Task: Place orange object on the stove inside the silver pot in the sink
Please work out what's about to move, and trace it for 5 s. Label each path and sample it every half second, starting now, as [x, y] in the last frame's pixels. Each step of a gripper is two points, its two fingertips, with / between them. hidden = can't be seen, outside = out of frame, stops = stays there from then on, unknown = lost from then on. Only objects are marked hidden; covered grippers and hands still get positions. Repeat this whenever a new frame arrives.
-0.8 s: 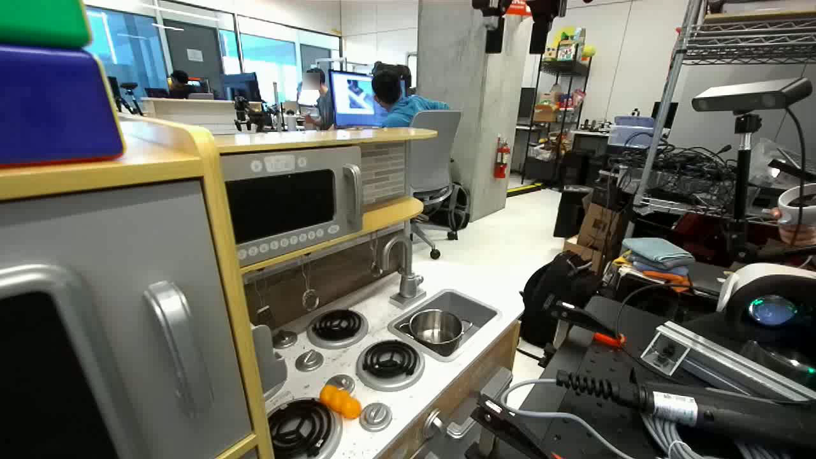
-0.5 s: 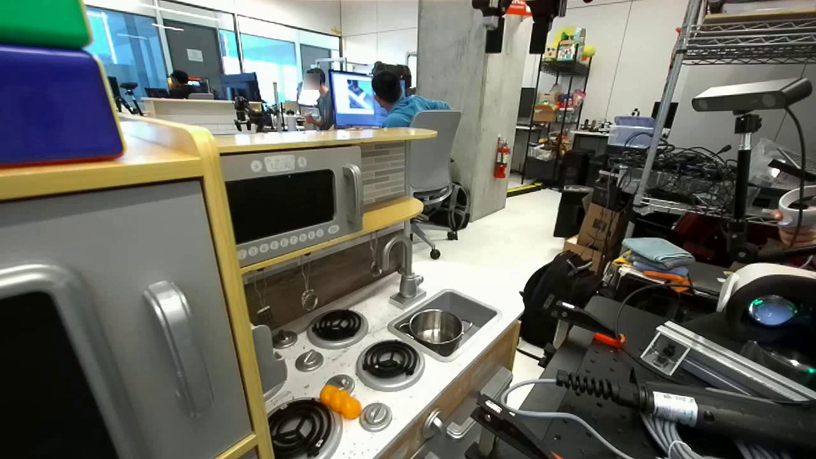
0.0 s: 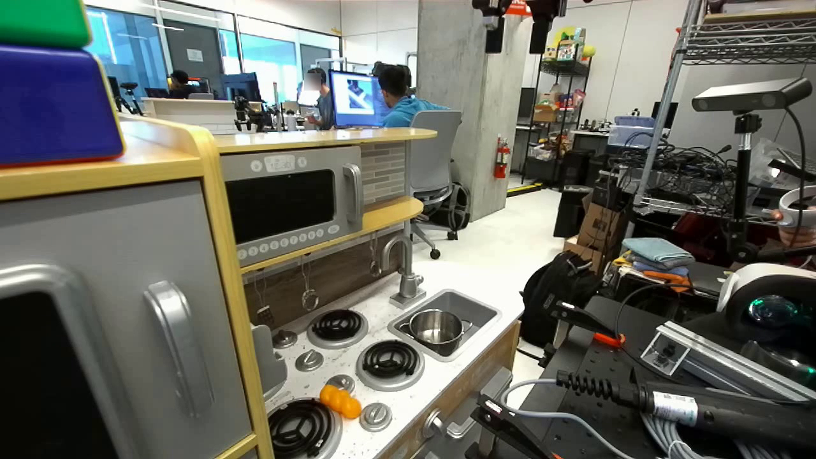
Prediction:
gripper: [537, 54]/[497, 54] [537, 54]/[497, 54] [525, 64]/[485, 64] [456, 150]/[417, 154] [433, 163]/[393, 164] [434, 181]/[410, 192] [445, 239]/[406, 250] [455, 271]/[416, 289] [446, 277]/[411, 300] [431, 310]/[404, 336] [428, 314]/[402, 340]

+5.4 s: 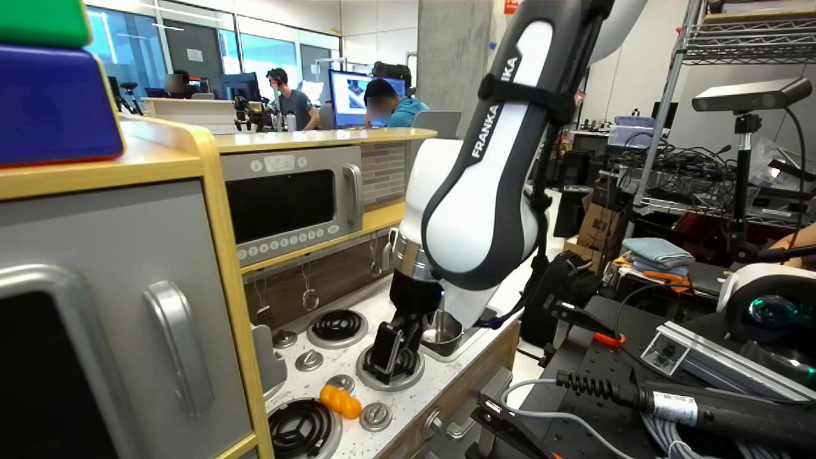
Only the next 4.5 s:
orange plastic toy: [340, 402] [340, 402] [340, 402] [339, 403] [339, 409] [358, 396] [394, 359] [431, 322] [427, 319] [427, 331]
gripper: [411, 349]/[385, 379] [389, 380]/[361, 413] [357, 386]/[325, 418] [350, 380]/[315, 406] [335, 404]/[316, 416] [343, 379]/[324, 386] [407, 306]/[390, 305] [447, 309]/[431, 307] [437, 320]/[422, 314] [437, 323]/[420, 315]

